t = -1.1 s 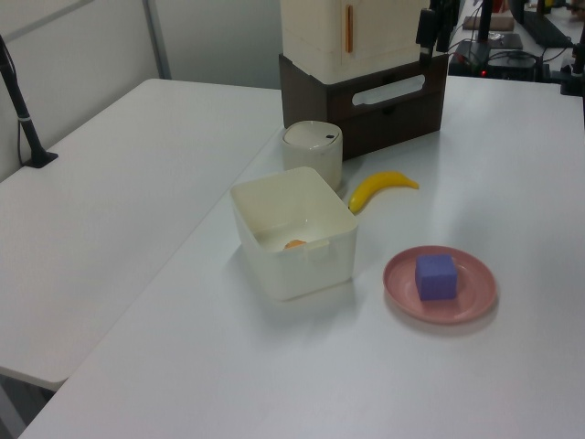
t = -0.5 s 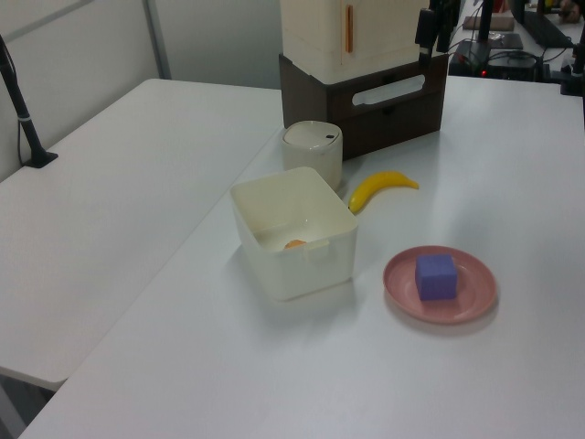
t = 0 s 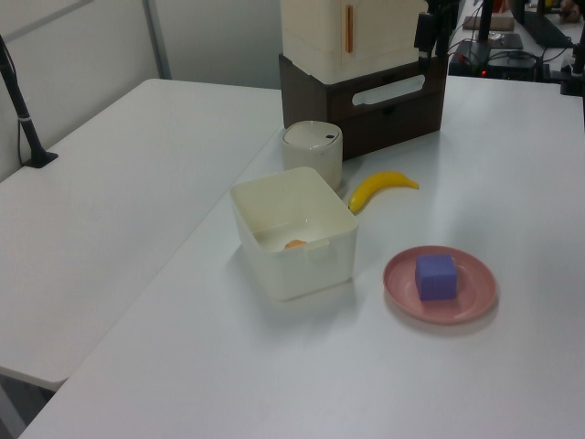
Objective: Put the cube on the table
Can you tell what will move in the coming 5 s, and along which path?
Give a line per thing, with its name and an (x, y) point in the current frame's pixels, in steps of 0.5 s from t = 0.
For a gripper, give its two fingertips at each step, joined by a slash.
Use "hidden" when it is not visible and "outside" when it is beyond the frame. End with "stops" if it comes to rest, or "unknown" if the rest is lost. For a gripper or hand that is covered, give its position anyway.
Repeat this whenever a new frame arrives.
purple cube: (436, 277) (436, 277) (436, 277) (436, 277) (436, 277) (436, 277) (436, 277) (436, 277) (436, 277) (434, 277) (420, 250)
gripper: (441, 57)/(424, 71) (443, 60)/(427, 74) (448, 65)/(431, 82) (448, 76)/(430, 95) (451, 109)/(439, 134) (452, 139)/(450, 167) (450, 164)/(460, 194) (443, 214)/(460, 247) (438, 245)/(455, 281) (438, 264)/(450, 293) (430, 254)/(435, 275)

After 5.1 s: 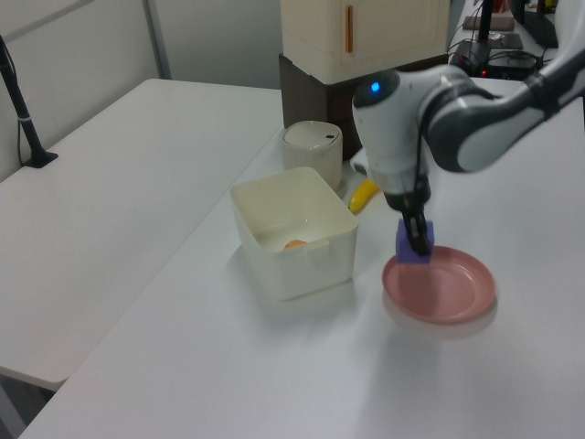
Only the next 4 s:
purple cube: (415, 241) (404, 202) (395, 207) stops
gripper: (424, 237)/(427, 258) (416, 180)/(411, 203) (415, 167)/(408, 197) (420, 100)/(405, 125) (444, 50)/(423, 66) (458, 28)/(435, 40) (454, 43)/(438, 58) (454, 45)/(440, 61) (457, 51)/(442, 65)

